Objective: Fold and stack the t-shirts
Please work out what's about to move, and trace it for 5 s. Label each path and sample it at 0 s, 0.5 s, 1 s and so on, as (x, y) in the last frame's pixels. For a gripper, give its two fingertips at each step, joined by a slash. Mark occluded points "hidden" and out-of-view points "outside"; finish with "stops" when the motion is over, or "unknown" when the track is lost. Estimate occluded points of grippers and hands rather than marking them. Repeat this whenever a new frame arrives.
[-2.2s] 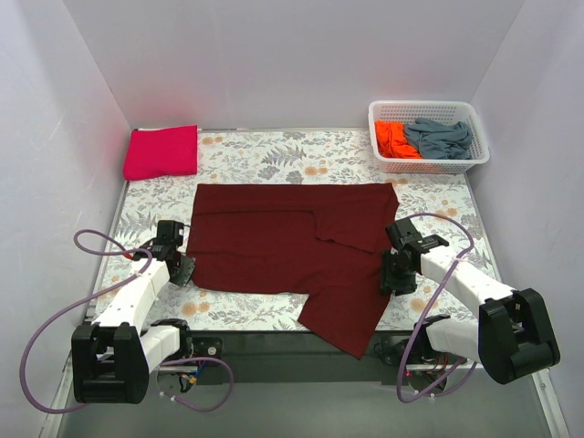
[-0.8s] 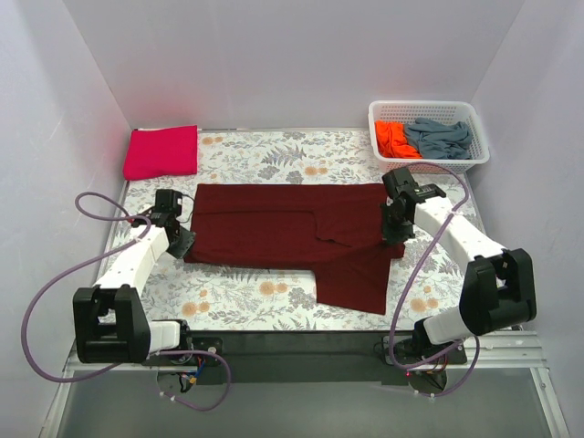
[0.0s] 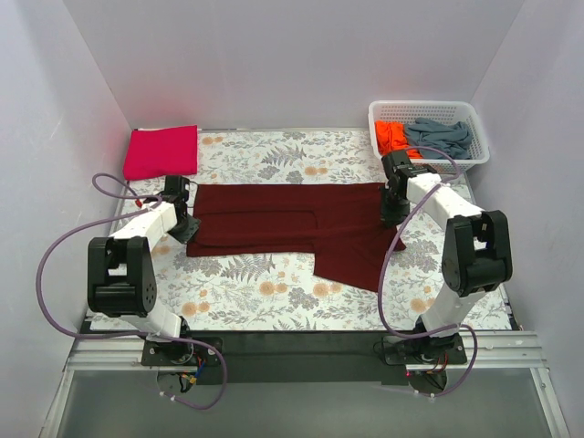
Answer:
robot's left gripper: (192, 239)/(192, 239) (193, 235)/(193, 235) (193, 233)/(193, 233) (178, 229)/(194, 210) (178, 241)/(201, 222) (180, 245)/(204, 228) (180, 244)/(204, 227) (180, 244)/(204, 227) (179, 244)/(203, 227) (181, 245)/(204, 229) (184, 247)/(206, 231)
robot's right gripper: (388, 226)/(388, 226) (386, 226)/(386, 226) (386, 229)/(387, 229) (383, 223)/(400, 224) (357, 273)/(374, 270) (349, 287)/(364, 283) (358, 282)/(358, 282) (355, 235)/(355, 235) (354, 190)/(354, 190) (353, 176)/(353, 176) (351, 184)/(366, 180)

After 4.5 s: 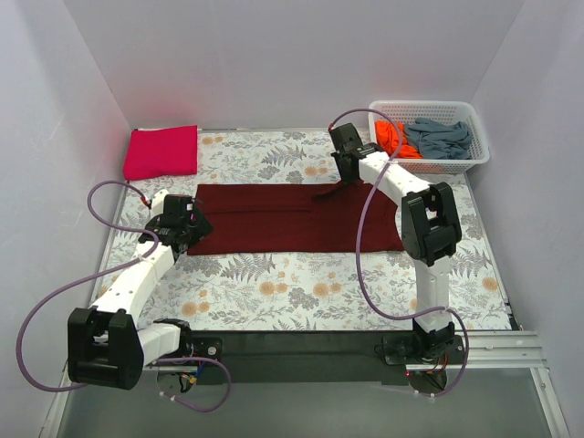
dark red t-shirt: (297, 218) (297, 218) (297, 218) (297, 218) (297, 219) (298, 223) (298, 227) (297, 228) (296, 229) (285, 238) (294, 251)
robot's left gripper: (182, 245)/(204, 229) (184, 247)/(207, 231) (191, 242)/(212, 227) (193, 251)/(212, 236) (191, 252)/(207, 236) (190, 253)/(204, 237) (182, 261)/(201, 240) (213, 211)/(235, 199) (218, 223)/(237, 215) (249, 288)/(269, 279) (296, 312)/(322, 302)
robot's right gripper: (353, 177)/(353, 177) (353, 186)/(368, 182) (389, 230)/(405, 234) (389, 234)/(396, 237) (397, 245)/(397, 245) (406, 252)/(406, 252) (398, 232)/(408, 236) (353, 234)/(363, 235) (351, 235)/(361, 236) (325, 198)/(335, 197) (299, 184)/(308, 181)

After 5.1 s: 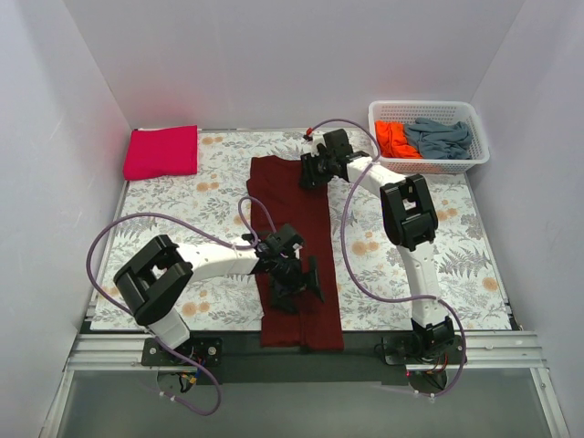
robot's left gripper: (297, 311)/(323, 301) (256, 254)/(277, 238) (238, 214)/(249, 204) (248, 193)/(258, 184) (249, 188)/(251, 186) (247, 191)/(247, 191) (244, 192)/(244, 192) stops
robot's right gripper: (299, 184)/(308, 181) (314, 200)/(325, 194) (329, 264)/(335, 261) (329, 272)/(334, 270) (329, 271)/(334, 269) (330, 273)/(335, 271) (329, 273)/(334, 270) (287, 239)/(293, 232) (256, 235)/(262, 225) (254, 227)/(260, 219) (257, 225)/(259, 222)

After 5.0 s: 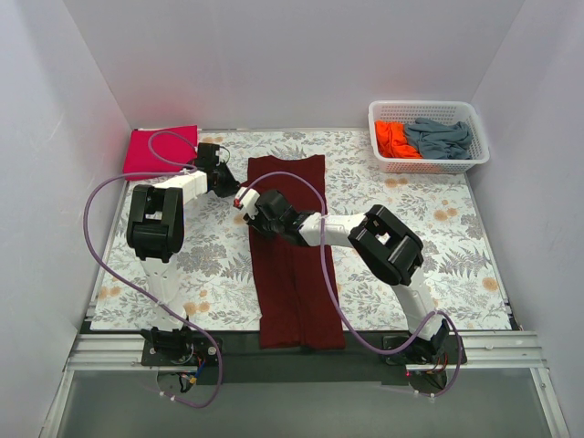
robot's left gripper: (240, 190)/(240, 190) (238, 185)/(238, 185) (235, 185)/(243, 179) (238, 193)/(247, 183) (240, 192)/(251, 181) (247, 190)/(250, 187) (252, 177)/(252, 177) (258, 176)/(259, 175) (260, 172)/(262, 171) (257, 169)/(269, 163) (243, 172)/(261, 163)
robot's right gripper: (257, 226)/(260, 221) (258, 221)/(258, 221) (260, 211)/(260, 211) (266, 214)/(266, 214) (277, 209)/(277, 209) (277, 209)/(277, 209) (282, 208)/(282, 208) (288, 211)/(288, 211) (292, 211)/(292, 211) (299, 209)/(299, 209) (301, 205)/(308, 204)

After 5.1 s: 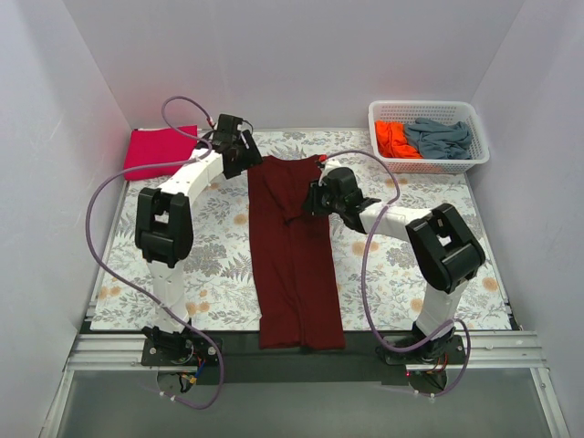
dark red t-shirt: (294, 253) (294, 253) (296, 253) (299, 239) stops
robot's left gripper: (243, 172)/(261, 163) (251, 216)/(266, 211) (262, 204)/(275, 199) (266, 182)/(278, 176) (268, 184)/(272, 181) (288, 194)/(289, 193) (276, 193)/(289, 186) (250, 271)/(274, 261) (246, 324)/(271, 317) (255, 323)/(276, 318) (261, 325)/(271, 322)
robot's right gripper: (301, 205)/(308, 204) (314, 235)/(321, 233) (314, 235)/(322, 233) (316, 216)/(324, 213) (330, 229)/(339, 227) (338, 254)/(346, 252) (346, 263)/(355, 261) (352, 288)/(365, 286) (354, 309)/(366, 307) (354, 310)/(354, 310) (354, 310)/(354, 310)

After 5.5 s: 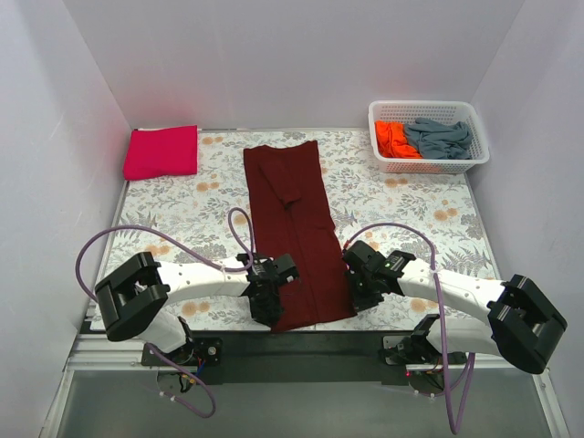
dark red t-shirt: (296, 236) (292, 233) (288, 213) (287, 209) (287, 207) stops
robot's left gripper: (274, 327)/(274, 327) (270, 310)/(270, 310) (254, 238)/(254, 238) (250, 221)/(250, 221) (249, 221)/(250, 221) (241, 211)/(261, 201) (266, 251)/(269, 251) (262, 260)/(267, 258) (253, 212)/(257, 209) (247, 211)/(250, 209) (254, 212)/(264, 204)
robot's right gripper: (353, 311)/(353, 311) (350, 303)/(350, 303) (328, 222)/(328, 222) (324, 210)/(324, 210) (321, 208)/(322, 208) (316, 202)/(324, 199) (299, 218)/(303, 217) (303, 185)/(307, 184) (303, 200)/(307, 200) (314, 197)/(317, 198) (313, 216)/(315, 216)

